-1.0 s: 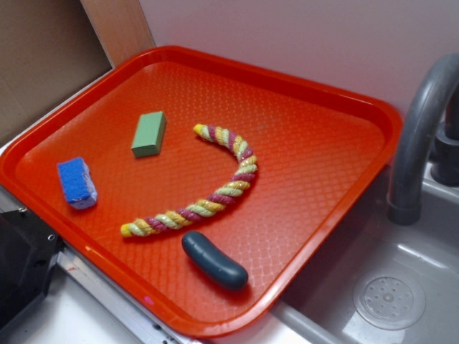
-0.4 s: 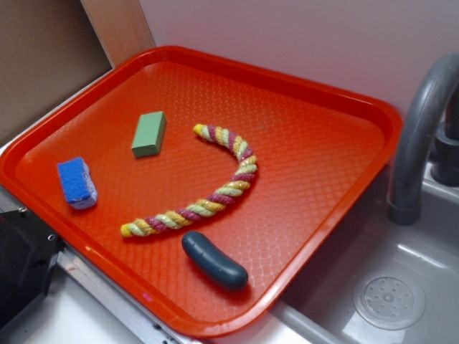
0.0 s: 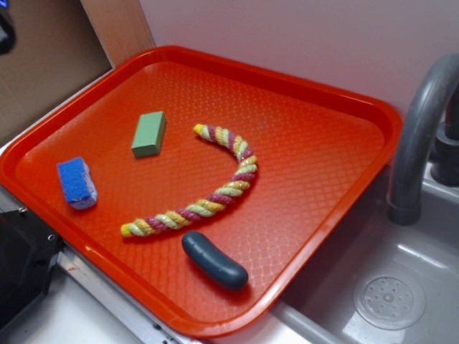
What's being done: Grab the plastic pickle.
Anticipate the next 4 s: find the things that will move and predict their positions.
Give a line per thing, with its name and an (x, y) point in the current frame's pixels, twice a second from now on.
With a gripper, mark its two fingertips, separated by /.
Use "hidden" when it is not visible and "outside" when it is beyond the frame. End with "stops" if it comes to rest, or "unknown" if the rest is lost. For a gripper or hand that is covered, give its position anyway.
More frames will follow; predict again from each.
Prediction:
dark green plastic pickle: (214, 261) (214, 261) (214, 261) (214, 260) (214, 260) (214, 259) (215, 257) (196, 190) (164, 82)
robot's right gripper: (43, 18)/(50, 47) (187, 77)/(167, 129) (242, 174)/(186, 221) (263, 232)/(202, 272) (271, 274)/(211, 316) (275, 278)/(221, 321) (266, 287)/(228, 319) (250, 246)/(217, 279) (207, 93)/(194, 128)

